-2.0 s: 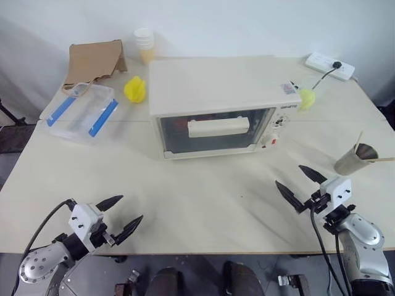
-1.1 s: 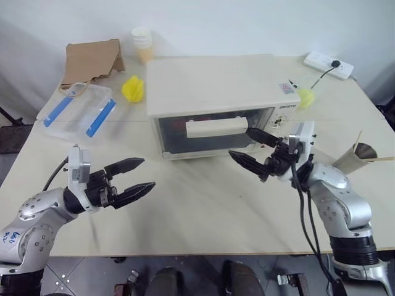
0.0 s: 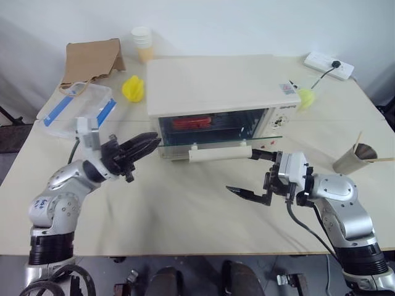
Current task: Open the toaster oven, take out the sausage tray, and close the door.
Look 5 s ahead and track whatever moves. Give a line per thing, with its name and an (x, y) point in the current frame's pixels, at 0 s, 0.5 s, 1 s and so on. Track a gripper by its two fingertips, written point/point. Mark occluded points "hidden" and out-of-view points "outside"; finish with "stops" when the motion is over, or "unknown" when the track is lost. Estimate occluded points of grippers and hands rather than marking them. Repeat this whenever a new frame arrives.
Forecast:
glass oven door with white handle: (215, 149) (217, 153) (213, 167) (208, 180) (206, 181) (205, 182) (204, 182) (202, 181) (199, 179) (202, 178) (205, 178)
metal baking tray: (205, 113) (207, 113) (205, 113) (203, 113) (200, 113) (199, 113) (198, 113) (197, 115) (196, 122) (201, 134) (206, 147)
red sausage: (192, 123) (193, 123) (192, 123) (190, 123) (186, 123) (185, 123) (184, 122) (183, 124) (182, 132) (188, 146) (193, 159)
left gripper: (158, 133)/(161, 139) (172, 141)/(173, 144) (178, 163)/(178, 166) (181, 182)/(182, 185) (151, 155)/(163, 170) (143, 147)/(164, 168) (148, 139)/(169, 160) (155, 127)/(175, 150) (156, 119)/(174, 138) (157, 131)/(169, 146) (157, 143)/(163, 153)
right gripper: (241, 152)/(226, 187) (243, 158)/(227, 192) (254, 147)/(237, 179) (263, 135)/(243, 165) (227, 123)/(209, 140) (217, 116)/(208, 126) (208, 124)/(207, 127) (208, 126)/(207, 129) (207, 136)/(208, 139) (214, 150)/(214, 153) (220, 163)/(221, 167)

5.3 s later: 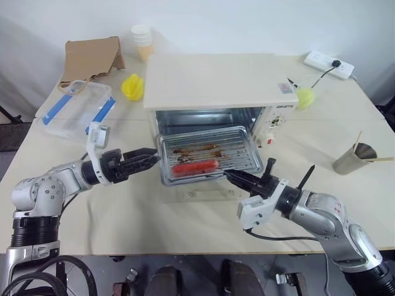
glass oven door with white handle: (207, 177) (206, 177) (206, 177) (206, 177) (205, 178) (203, 177) (204, 175) (205, 161) (206, 134) (205, 130) (215, 130)
metal baking tray: (209, 155) (207, 156) (205, 156) (197, 162) (162, 181) (121, 191) (104, 188) (88, 185) (95, 193) (148, 194) (200, 192)
red sausage: (196, 167) (193, 169) (192, 170) (183, 182) (149, 202) (117, 214) (105, 209) (94, 206) (98, 217) (139, 218) (181, 214)
left gripper: (157, 150)/(160, 158) (168, 154)/(170, 158) (175, 156)/(174, 160) (167, 166)/(166, 169) (133, 189)/(133, 192) (98, 205)/(99, 208) (84, 207)/(86, 209) (70, 208)/(73, 210) (74, 214)/(77, 216) (122, 206)/(122, 209) (170, 194)/(169, 197)
right gripper: (224, 171)/(225, 175) (222, 171)/(223, 175) (221, 171)/(223, 175) (230, 168)/(227, 190) (268, 165)/(258, 192) (282, 174)/(274, 188) (265, 174)/(261, 182) (253, 165)/(252, 168) (257, 150)/(255, 157) (272, 168)/(266, 192) (291, 188)/(280, 222)

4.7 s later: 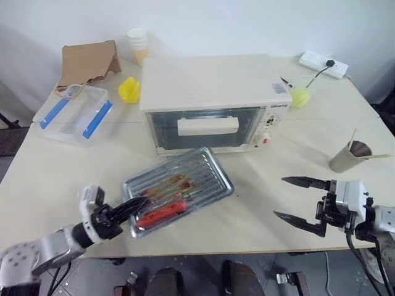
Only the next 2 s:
glass oven door with white handle: (205, 130) (222, 130) (219, 130) (214, 131) (208, 131)
metal baking tray: (178, 191) (215, 194) (219, 195) (219, 197) (216, 198)
red sausage: (162, 214) (194, 215) (199, 212) stops
left gripper: (149, 199)/(148, 202) (184, 192)/(183, 194) (185, 191)/(187, 194) (181, 191)/(187, 196) (160, 186)/(172, 198)
right gripper: (281, 179)/(273, 212) (297, 194)/(285, 228) stops

